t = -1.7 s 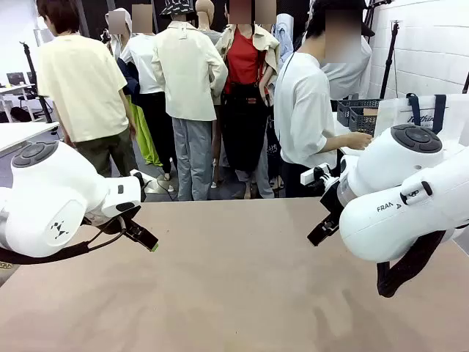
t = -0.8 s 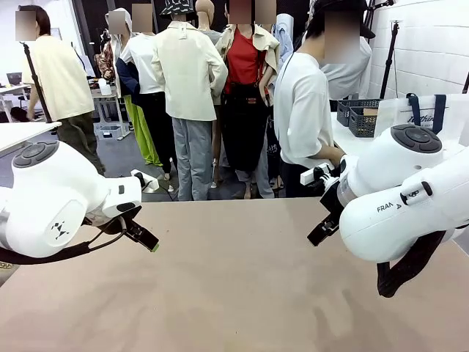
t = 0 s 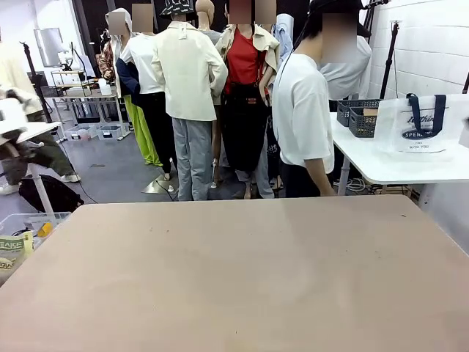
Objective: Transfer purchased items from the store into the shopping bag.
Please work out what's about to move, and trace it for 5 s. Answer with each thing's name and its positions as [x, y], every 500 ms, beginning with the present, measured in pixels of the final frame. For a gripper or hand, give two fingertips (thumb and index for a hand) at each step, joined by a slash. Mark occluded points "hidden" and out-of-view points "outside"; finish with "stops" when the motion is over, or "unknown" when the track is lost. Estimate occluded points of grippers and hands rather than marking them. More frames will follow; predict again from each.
white tote bag with navy handles: [420, 126] [420, 126] [420, 126] [419, 126] [412, 125] [405, 125] [373, 124] [333, 136] [273, 154] [242, 177] [239, 206]
hand on the left: [338, 200]/[334, 208] [335, 202]/[330, 209] [338, 190]/[334, 197] [351, 160]/[348, 168] [358, 145]/[361, 151] [365, 130]/[374, 134] [332, 130]/[342, 134] [295, 138]/[304, 144] [253, 149]/[256, 157] [235, 159]/[232, 168] [233, 176]/[229, 185]
robot's left gripper: [46, 166]/[11, 153] outside stops

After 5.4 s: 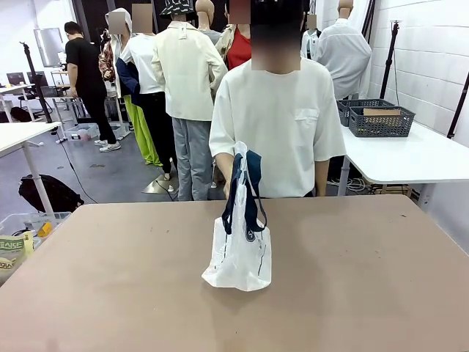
hand on the left: [236, 191]/[232, 199] [212, 190]/[205, 194] [218, 204]/[214, 210] [216, 205]/[212, 212] [209, 205]/[205, 212] [218, 205]/[214, 213] outside outside outside outside outside
hand on the right: [317, 205]/[320, 212] [305, 203]/[308, 210] [302, 203]/[305, 209] [303, 202]/[307, 208] [297, 198]/[300, 205] [295, 192]/[298, 197] outside outside outside outside outside
robot's left gripper: outside outside [57, 146]/[21, 142] [154, 131]/[125, 133] [158, 137]/[130, 140] [172, 135]/[144, 142] [237, 133]/[212, 142] [247, 146]/[223, 155] [248, 154]/[224, 161] [248, 153]/[223, 160] [246, 149]/[222, 156]
robot's right gripper: outside outside outside/[466, 125] [407, 114]/[382, 117] [406, 116]/[382, 119] [371, 131]/[348, 132] [289, 149]/[264, 148] [276, 170]/[250, 169] [268, 180]/[241, 180] [267, 183]/[240, 183] [269, 175]/[243, 176]

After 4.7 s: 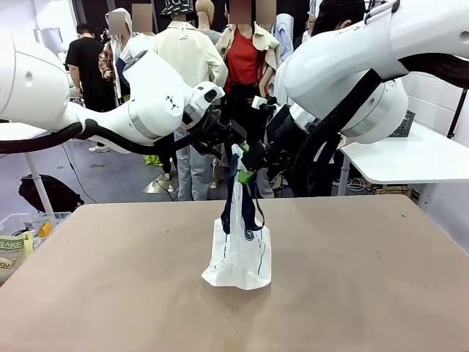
dark gray plastic basket: [380, 122] [380, 122] [375, 123] [369, 125] [367, 125] [365, 125] [357, 124] [345, 128] [319, 146] [298, 163] [307, 169]
hand on the left: outside outside outside outside [356, 135]/[366, 142] [353, 131]/[361, 137] outside outside outside [262, 133]/[267, 142] [272, 143]/[273, 154]

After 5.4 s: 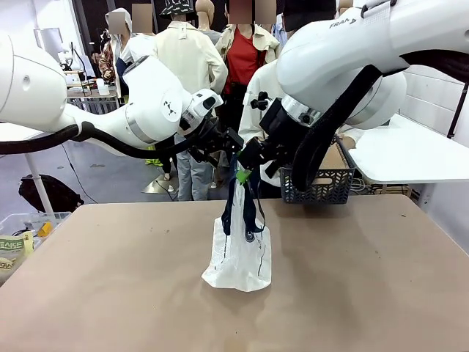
white tote bag with navy handles: [240, 228] [240, 228] [240, 228] [240, 228] [240, 229] [240, 230] [240, 230] [240, 229] [240, 225] [240, 219] [226, 217]
dark gray plastic basket: [317, 174] [318, 188] [320, 198] [323, 208] [325, 216] stops
brown spiral notebook: [328, 164] [329, 180] [332, 191] [335, 201] [338, 208] stops
black-handled scissors: hidden [303, 186] [306, 194] [309, 203] [311, 210] stops
hand on the left: [282, 152]/[280, 165] [280, 165]/[278, 181] [279, 170]/[279, 189] [280, 172]/[280, 196] [280, 175]/[281, 201] [280, 175]/[281, 201] [280, 176]/[281, 201] [280, 177]/[281, 201] [281, 179]/[281, 202] [281, 183]/[281, 205] outside
hand on the right: [340, 137]/[347, 150] [338, 144]/[346, 156] [339, 153]/[346, 165] [341, 161]/[346, 173] [342, 168]/[347, 180] stops
robot's left gripper: [244, 160]/[219, 166] [244, 160]/[219, 167] [244, 160]/[219, 167] [244, 160]/[219, 167] [243, 161]/[219, 167] [243, 161]/[219, 168] [243, 161]/[218, 168] [242, 163]/[222, 169] [238, 167]/[229, 170] [226, 166]/[226, 166] [186, 171]/[186, 171]
robot's right gripper: [267, 176]/[240, 179] [269, 170]/[242, 173] [263, 175]/[235, 178] [261, 177]/[234, 181] [264, 178]/[237, 181] [265, 182]/[238, 185] [269, 185]/[241, 189] [269, 190]/[243, 195] [264, 195]/[250, 199] [265, 199]/[265, 199] [277, 204]/[276, 204]

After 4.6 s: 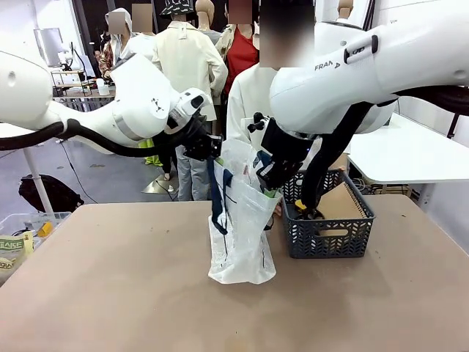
white tote bag with navy handles: [240, 217] [222, 217] [213, 216] stops
brown spiral notebook: [338, 208] [338, 208] [338, 208] [338, 208] [339, 208] [327, 176] [299, 139] [230, 131] [214, 177] [218, 236] [218, 236]
hand on the left: [281, 183]/[281, 206] outside [283, 185]/[281, 206] [298, 193]/[301, 210] [313, 201]/[321, 214] [311, 174]/[318, 183] [290, 138]/[298, 143] [226, 112]/[240, 118] [228, 132]/[230, 143] [274, 160]/[277, 165] [313, 209]/[305, 217]
robot's left gripper: [221, 165]/[220, 165] [179, 175]/[179, 175] [160, 178]/[160, 178] stops
robot's right gripper: [268, 199]/[268, 199] [277, 205]/[277, 205] [270, 202]/[270, 202] stops

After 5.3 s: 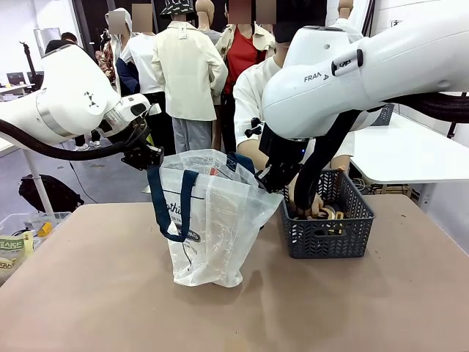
black-handled scissors: [306, 212] [309, 215] [311, 218] [313, 219] [315, 219] [316, 219] [320, 210] [285, 166] [234, 148] hidden hidden
hand on the left: [320, 208]/[314, 216] [328, 213]/[318, 222] [328, 218]/[319, 230] [329, 218]/[319, 231] [329, 218]/[319, 231] [329, 217]/[321, 230] [323, 205]/[313, 217] [275, 159]/[268, 170] [230, 137]/[219, 148] [224, 139]/[212, 150] [235, 142]/[226, 152]

